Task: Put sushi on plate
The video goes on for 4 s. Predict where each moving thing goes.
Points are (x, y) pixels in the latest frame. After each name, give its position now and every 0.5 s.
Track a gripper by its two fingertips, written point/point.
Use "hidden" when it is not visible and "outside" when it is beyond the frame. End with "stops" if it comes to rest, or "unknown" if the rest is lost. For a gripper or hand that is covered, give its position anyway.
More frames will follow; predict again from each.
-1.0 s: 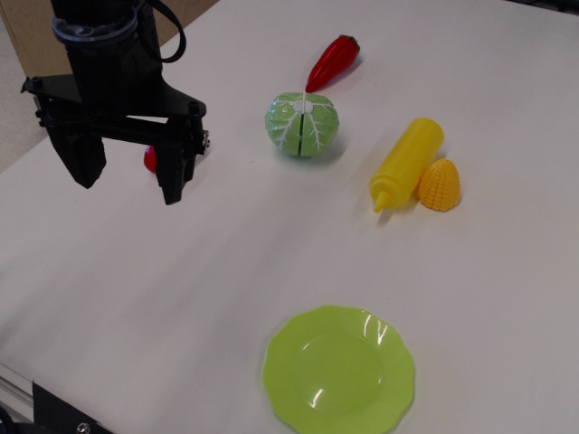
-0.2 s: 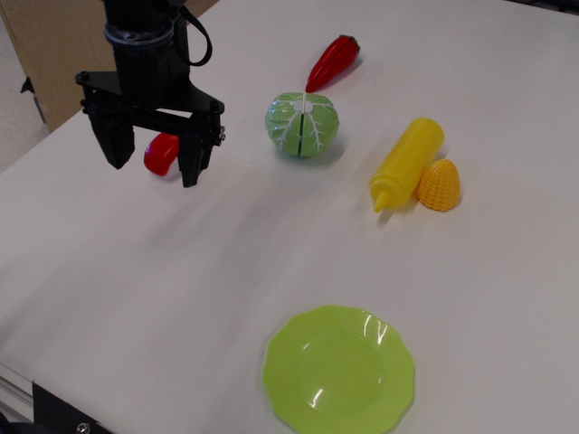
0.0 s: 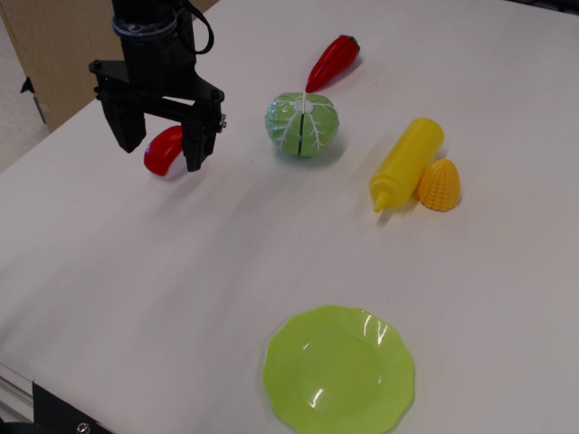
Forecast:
red and white toy sushi: (174, 151) (174, 151) (173, 152) (170, 155) (189, 173) (238, 230) (295, 312) (324, 353) (328, 362)
black robot gripper: (128, 152)/(194, 171) (137, 137)/(189, 152) (143, 146)/(187, 160) (148, 155)/(185, 168) (169, 175)/(207, 191) (219, 230)/(259, 254) (279, 309)/(315, 344) (307, 348)/(342, 388) (291, 329)/(339, 392)

